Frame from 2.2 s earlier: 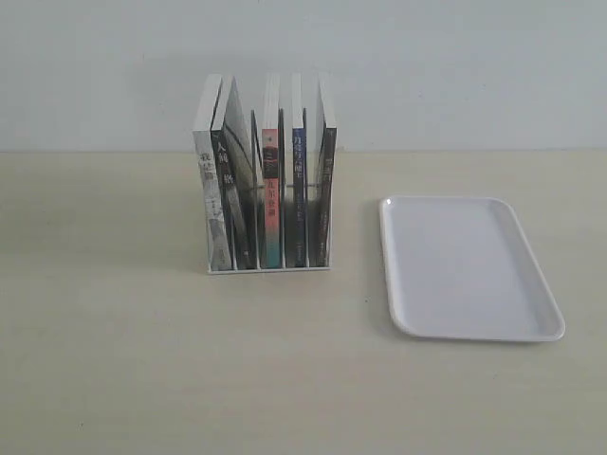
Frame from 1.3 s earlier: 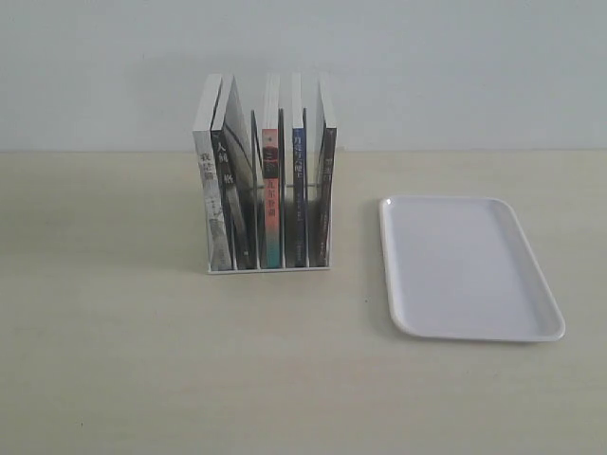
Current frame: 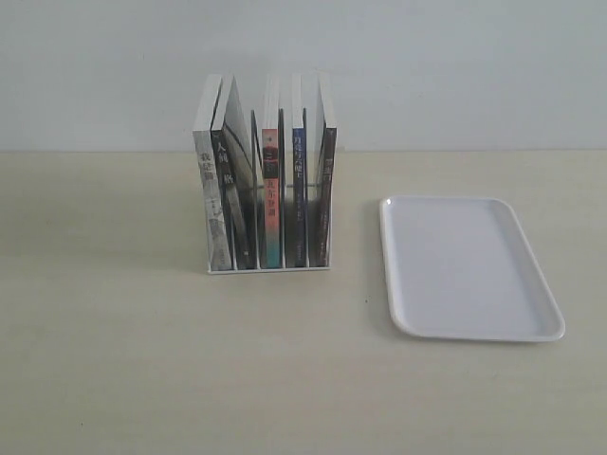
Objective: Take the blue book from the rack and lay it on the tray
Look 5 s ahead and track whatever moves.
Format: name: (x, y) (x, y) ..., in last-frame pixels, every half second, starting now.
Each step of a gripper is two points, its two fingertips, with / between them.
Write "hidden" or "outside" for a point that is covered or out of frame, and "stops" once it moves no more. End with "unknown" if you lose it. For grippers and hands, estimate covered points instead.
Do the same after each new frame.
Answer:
red and teal book: (271, 169) (271, 169) (271, 169) (271, 169) (271, 169) (271, 169) (272, 169) (273, 169) (275, 169) (276, 152) (276, 127)
robot's right gripper: outside outside (408, 112)/(408, 112) (298, 131)/(337, 131) (212, 118)/(254, 122) (238, 119)/(277, 120) (258, 152)/(294, 150) (257, 158)/(292, 156) (272, 167)/(290, 166) (274, 161)/(291, 160) (277, 77)/(296, 77)

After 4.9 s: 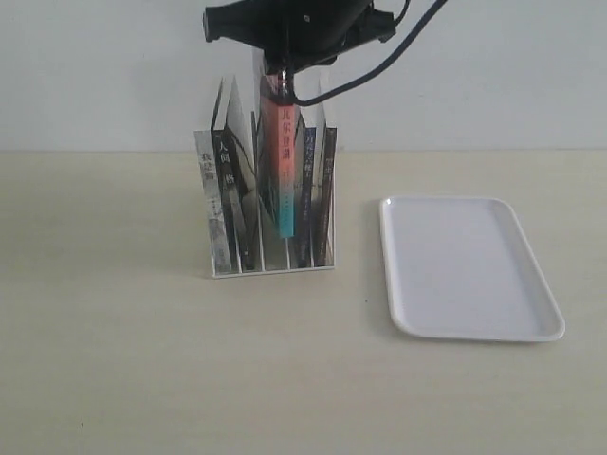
red and teal book: (276, 131) (277, 111) (276, 122) (275, 140) (274, 154) (275, 150) (274, 157) (270, 173) stops
robot's right gripper: (275, 91)/(294, 91) (276, 64)/(296, 63) (272, 73)/(290, 72) (268, 122)/(285, 121) (261, 121)/(278, 119) (263, 110)/(280, 108) (257, 128)/(274, 125) (251, 156)/(284, 152) (241, 83)/(277, 77) (170, 110)/(212, 109) (159, 139)/(199, 139)

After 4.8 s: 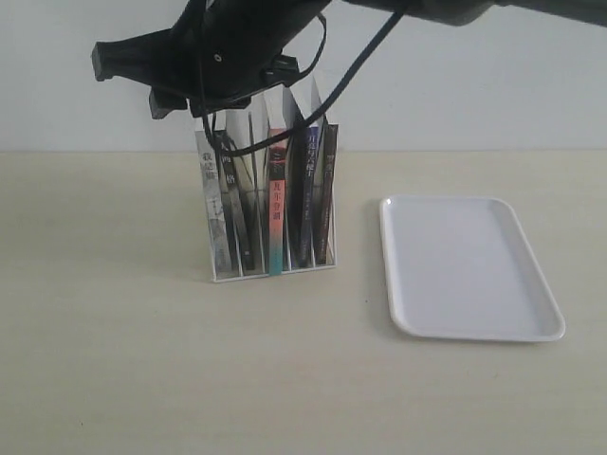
black book: (233, 171) (233, 171) (233, 171) (234, 171) (234, 171) (239, 171) (243, 171) (243, 171) (245, 171) (248, 171) (252, 171)
robot's right gripper: (160, 132)/(201, 132) (171, 150)/(209, 148) (189, 144)/(226, 143) (184, 145)/(221, 147) (179, 146)/(216, 149) (184, 162)/(220, 163) (189, 159)/(224, 158) (192, 156)/(228, 156) (190, 158)/(225, 159) (195, 164)/(230, 164) (209, 170)/(232, 170)

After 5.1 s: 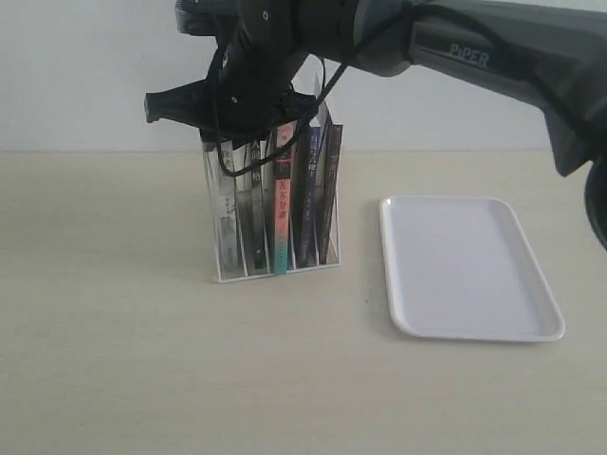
white and grey book: (224, 172) (227, 171) (226, 163) (225, 154) (225, 139) (224, 121) (226, 114) (225, 130) (230, 153) (230, 169) (225, 174)
robot's right gripper: (212, 167)/(235, 166) (218, 159)/(238, 156) (214, 141)/(233, 138) (214, 128)/(234, 124) (211, 110)/(230, 106) (208, 85)/(227, 82) (212, 70)/(231, 67) (210, 89)/(229, 85) (219, 123)/(237, 119) (217, 167)/(235, 162) (206, 186)/(246, 176)

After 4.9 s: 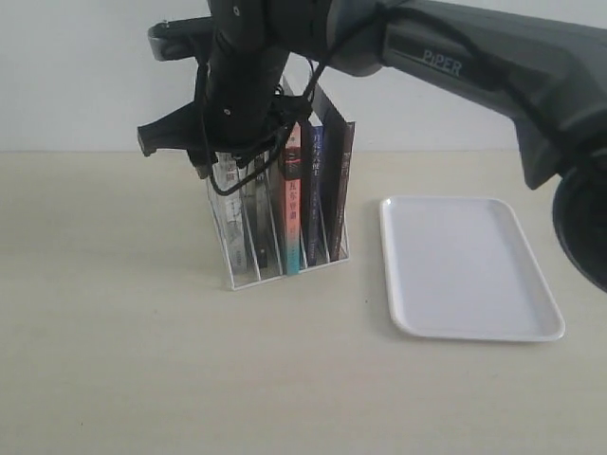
blue book: (305, 167) (305, 167) (305, 167) (305, 167) (305, 167) (307, 165) (306, 120) (319, 73) (404, 26) (558, 8) (580, 68)
robot's right gripper: (209, 194)/(247, 184) (264, 66)/(310, 53) (393, 96)/(394, 96) (307, 112)/(340, 107) (301, 131)/(324, 129) (299, 144)/(321, 142) (311, 128)/(320, 127) (325, 53)/(336, 52) outside outside outside

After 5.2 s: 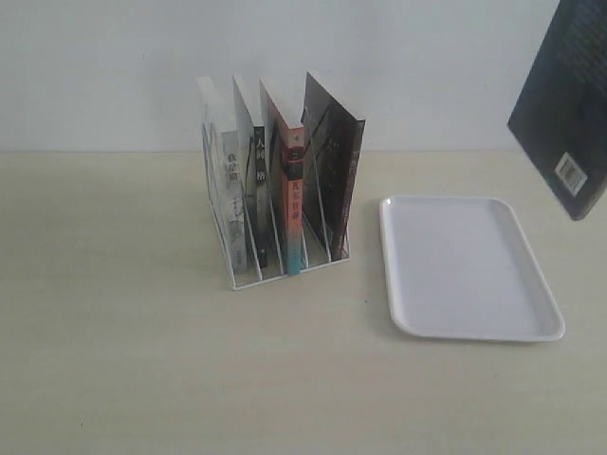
blue book: (580, 95) (541, 113) (501, 131) (468, 149) (460, 171) (449, 195) (447, 209) (446, 216) (460, 244) (468, 261) (468, 261)
robot's right gripper: outside (570, 131)/(573, 119) (515, 173)/(512, 160) (495, 176)/(496, 164) (484, 198)/(485, 186) (472, 227)/(471, 215) (467, 231)/(466, 219) (462, 249)/(465, 222) (495, 264)/(499, 235) (513, 240)/(522, 210) (545, 186)/(545, 185)

